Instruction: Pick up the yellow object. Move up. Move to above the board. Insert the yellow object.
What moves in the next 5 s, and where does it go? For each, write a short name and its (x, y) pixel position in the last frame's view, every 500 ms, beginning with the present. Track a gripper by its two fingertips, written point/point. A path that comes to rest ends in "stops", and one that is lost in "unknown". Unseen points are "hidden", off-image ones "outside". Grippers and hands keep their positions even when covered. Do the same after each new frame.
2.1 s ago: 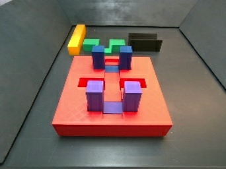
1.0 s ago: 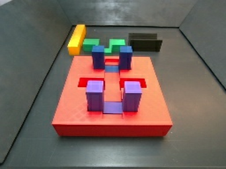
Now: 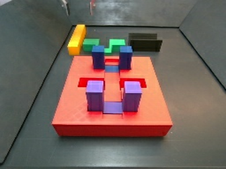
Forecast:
yellow rectangular bar: (77, 40) (77, 40) (77, 40) (77, 40) (77, 40) (77, 40) (77, 39) (76, 39) (77, 40) (76, 39) (74, 26)
gripper: (91, 14)/(69, 14) (89, 21)/(68, 21) (88, 26)/(68, 26) (88, 33)/(69, 33) (87, 38)/(68, 38) (87, 40)/(68, 40) (83, 40)/(71, 40) (83, 40)/(75, 40) (83, 41)/(75, 41) (82, 42)/(73, 42) (80, 30)/(71, 30)

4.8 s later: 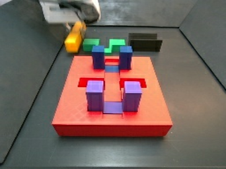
yellow rectangular bar: (76, 36) (71, 11) hidden hidden hidden hidden hidden hidden hidden (130, 33) (114, 61)
gripper: (81, 36)/(73, 36) (78, 10)/(68, 11) outside outside outside outside outside outside outside (134, 33)/(116, 33) (121, 58)/(105, 57)

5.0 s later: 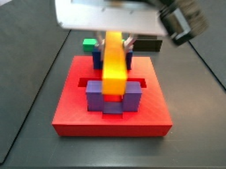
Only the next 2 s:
yellow rectangular bar: (114, 61) (111, 68) (114, 73) (115, 76) (116, 82)
gripper: (121, 58)/(105, 57) (119, 64)/(102, 63) (123, 68)/(106, 67) (121, 73)/(106, 71) (121, 78)/(106, 76)

